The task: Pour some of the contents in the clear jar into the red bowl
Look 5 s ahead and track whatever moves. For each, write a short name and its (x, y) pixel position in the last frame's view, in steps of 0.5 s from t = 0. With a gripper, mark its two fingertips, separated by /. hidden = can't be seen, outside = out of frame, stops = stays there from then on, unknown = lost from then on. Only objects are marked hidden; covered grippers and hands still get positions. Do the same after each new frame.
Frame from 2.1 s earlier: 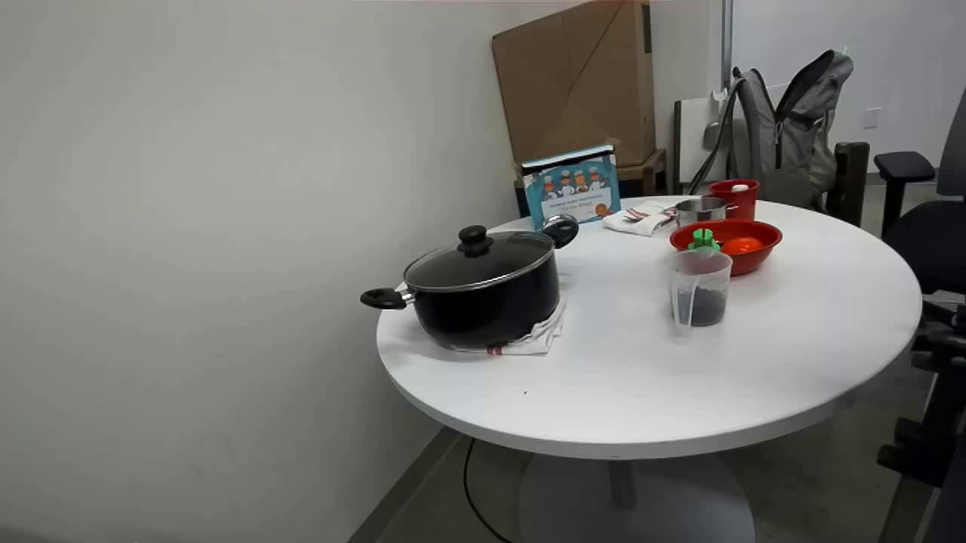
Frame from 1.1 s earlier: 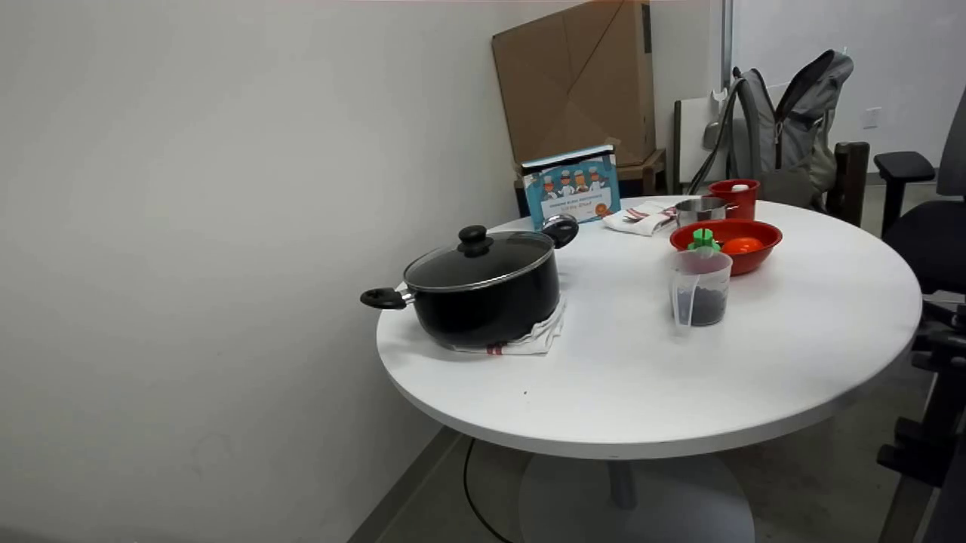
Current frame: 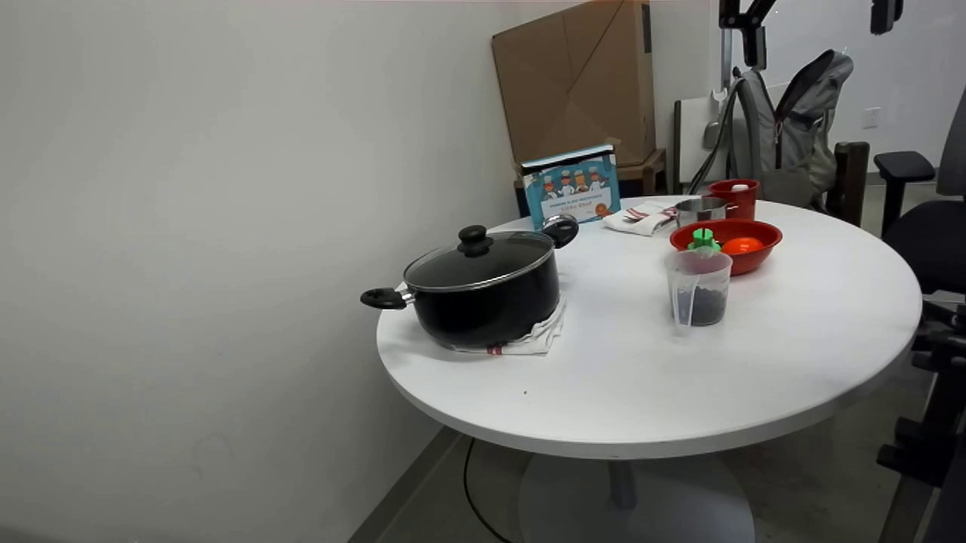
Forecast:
clear plastic jar with handle: (700, 288) (700, 288) (700, 288) (700, 288) (700, 288) (700, 288) (700, 288) (700, 288) (696, 283) (691, 279) (690, 264)
gripper: (876, 33)/(765, 69) (828, 109)/(728, 128) (814, 177)/(718, 191) (811, 218)/(719, 229) (781, 251)/(696, 259) (755, 267)/(676, 273) (727, 277)/(652, 281) (712, 286)/(646, 289) (684, 296)/(661, 297) (684, 294)/(663, 295) (698, 276)/(677, 279)

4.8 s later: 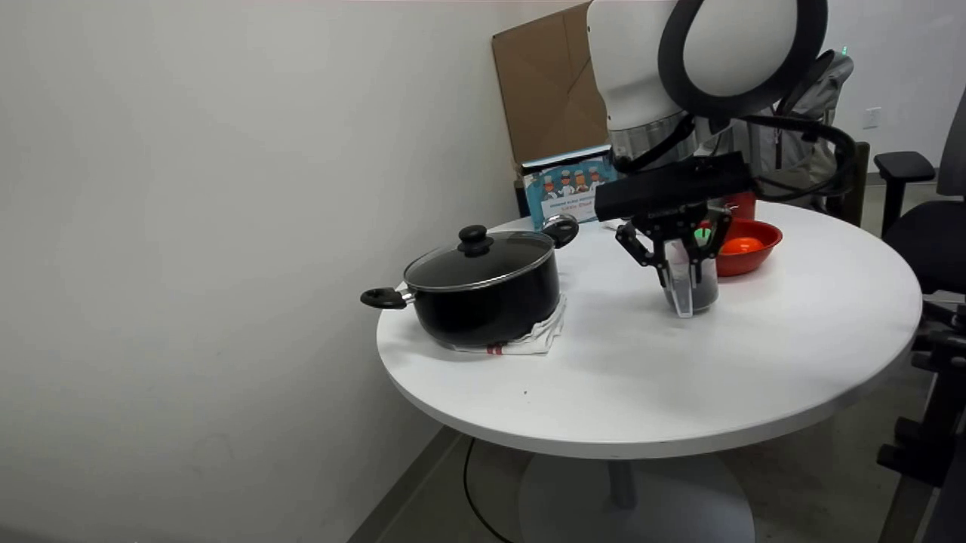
clear plastic jar with handle: (688, 276) (692, 247) (714, 210) (726, 189) (728, 185) (733, 184) (735, 182) (724, 181) (712, 180) (703, 179) (699, 176)
gripper: (691, 286)/(670, 288) (701, 252)/(679, 254) (721, 203)/(699, 205) (746, 165)/(725, 168) (740, 163)/(719, 164) (768, 161)/(745, 161) (757, 151)/(737, 149) (738, 154)/(720, 150) (737, 149)/(720, 145) (730, 146)/(713, 141) (727, 144)/(711, 139)

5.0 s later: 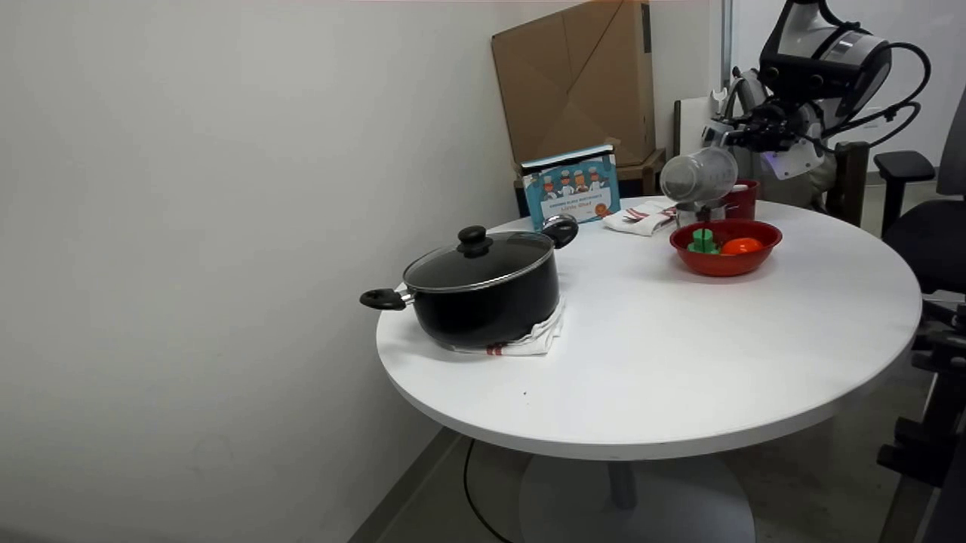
clear plastic jar with handle: (699, 176) (699, 178) (698, 179) (700, 179) (704, 179) (700, 177) (697, 176) (706, 186) (727, 192) (718, 182) (684, 181)
gripper: (727, 144)/(711, 139) (728, 146)/(712, 141) (728, 149)/(712, 144) (728, 148)/(712, 143) (728, 148)/(712, 144) (719, 147)/(701, 144) (714, 143)/(694, 144) (727, 158)/(707, 163) (756, 175)/(737, 185) (743, 172)/(725, 183) (703, 179)/(686, 186)

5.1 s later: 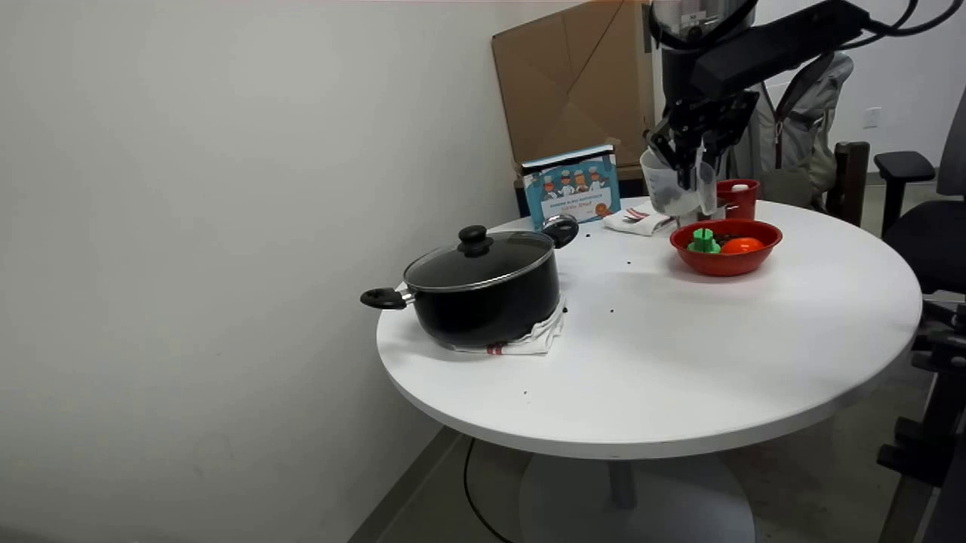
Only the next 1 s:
clear plastic jar with handle: (679, 181) (692, 221) (703, 269)
gripper: (703, 182)/(686, 190) (719, 225)/(703, 233) (736, 270)/(719, 278)

